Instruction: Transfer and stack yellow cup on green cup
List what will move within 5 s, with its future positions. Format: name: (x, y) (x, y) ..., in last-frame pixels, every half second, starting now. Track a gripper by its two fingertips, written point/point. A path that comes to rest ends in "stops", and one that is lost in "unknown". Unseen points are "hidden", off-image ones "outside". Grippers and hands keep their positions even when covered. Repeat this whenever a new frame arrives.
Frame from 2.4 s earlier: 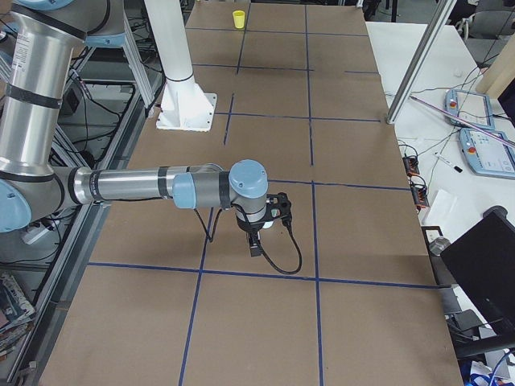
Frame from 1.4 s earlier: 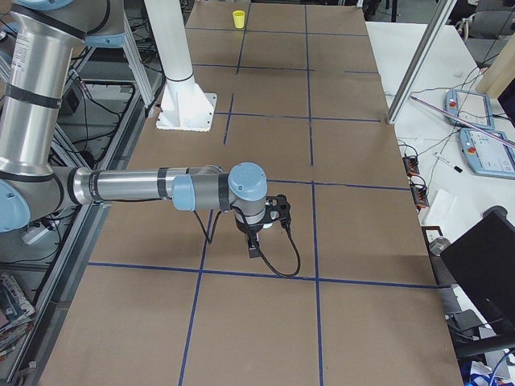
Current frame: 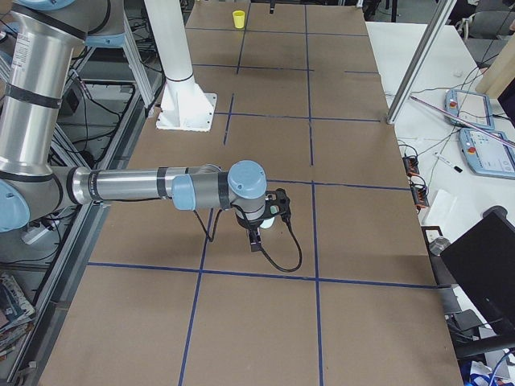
robot's left gripper: (271, 8)/(270, 15) (264, 18)/(269, 28) (260, 23)/(269, 33) (254, 23)/(265, 31) (246, 22)/(259, 26) (242, 22)/(255, 23) (238, 23)/(250, 23) (231, 24)/(244, 23) (230, 24)/(242, 22) (230, 18)/(238, 18) (235, 13)/(244, 14)
robot's right gripper: (249, 219)/(254, 246) (246, 221)/(252, 247) (246, 221)/(252, 247) (245, 222)/(251, 248) (245, 221)/(251, 248) (244, 221)/(251, 247) (239, 218)/(245, 244) (239, 216)/(245, 242) (239, 214)/(245, 240) (240, 212)/(246, 238) (241, 207)/(248, 233)

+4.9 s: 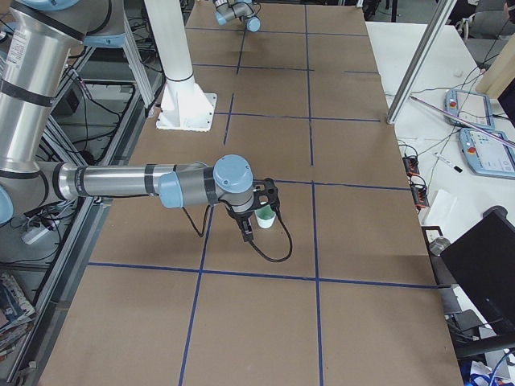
yellow cup: hidden hidden hidden (310, 23) (315, 36) (314, 52) (298, 70) (291, 74) (285, 76) (282, 77) (279, 79)
robot's left gripper: (232, 13)/(241, 14) (258, 13)/(267, 15) (286, 17)/(295, 21) (307, 26)/(316, 31) (318, 39)/(323, 46) (312, 60)/(311, 68) (296, 80)/(292, 87) (293, 83)/(288, 89) (293, 81)/(285, 88) (288, 81)/(279, 89) (284, 83)/(275, 90)
robot's right gripper: (241, 209)/(247, 235) (246, 202)/(253, 227) (247, 199)/(255, 224) (249, 196)/(257, 221) (253, 186)/(262, 210) (260, 175)/(270, 198) (282, 145)/(289, 167) (286, 108)/(289, 127) (276, 89)/(275, 106) (275, 73)/(270, 90) (279, 71)/(273, 87)

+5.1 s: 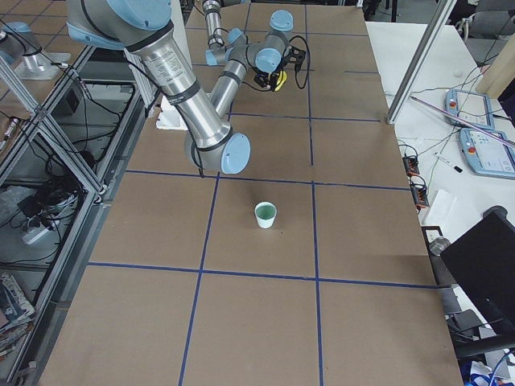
yellow cup: (278, 79) (278, 79) (277, 78) (277, 77) (277, 76) (276, 76) (284, 78) (297, 89) (313, 107) (309, 124) (301, 142)
robot's left gripper: (284, 83)/(274, 90) (282, 83)/(273, 90) (283, 82)/(274, 89) (283, 81)/(274, 88) (283, 81)/(274, 88) (284, 77)/(271, 86) (284, 77)/(271, 86) (283, 77)/(271, 87) (278, 83)/(265, 92) (280, 89)/(269, 97) (292, 87)/(285, 97)
robot's right gripper: (279, 71)/(273, 87) (278, 72)/(271, 88) (274, 73)/(268, 87) (273, 74)/(268, 86) (271, 79)/(270, 81) (271, 79)/(270, 80) (276, 80)/(276, 81) (292, 88)/(291, 88) (307, 109)/(306, 110) (304, 126)/(303, 127) (291, 145)/(291, 146)

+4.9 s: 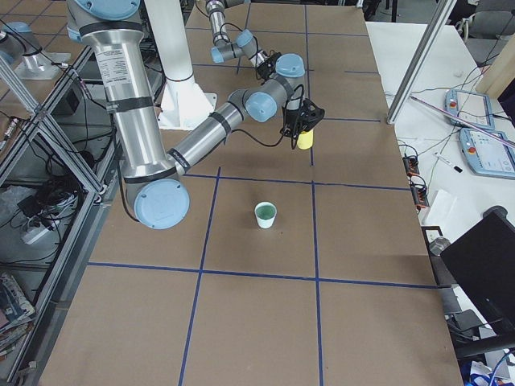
yellow cup: (305, 138) (288, 160) (275, 178) (272, 189) (269, 199) (266, 207) (266, 211) (266, 213) (266, 213) hidden hidden
robot's left gripper: (288, 89)/(280, 98) (302, 76)/(299, 86) (303, 67)/(301, 77) (302, 65)/(301, 74) (302, 65)/(301, 74) (302, 64)/(301, 74) (302, 65)/(301, 74) (302, 64)/(301, 74) (309, 51)/(306, 61) (311, 19)/(306, 27) outside/(298, 3)
robot's right gripper: (294, 141)/(294, 142) (278, 162)/(278, 163) (266, 186)/(265, 187) (261, 201)/(260, 201) (260, 203)/(259, 204) (259, 204)/(259, 205) (259, 205)/(258, 206) (267, 193)/(252, 210) (276, 188)/(262, 209) (277, 200)/(268, 224) (269, 216)/(266, 242)

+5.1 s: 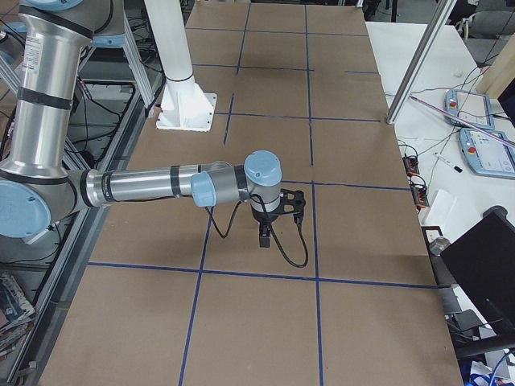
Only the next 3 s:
robot's left gripper: outside/(297, 2) outside outside stops
robot's right gripper: (268, 217)/(266, 243) (267, 214)/(266, 240) (261, 214)/(261, 240) (257, 217)/(256, 243) (256, 222)/(256, 248) stops

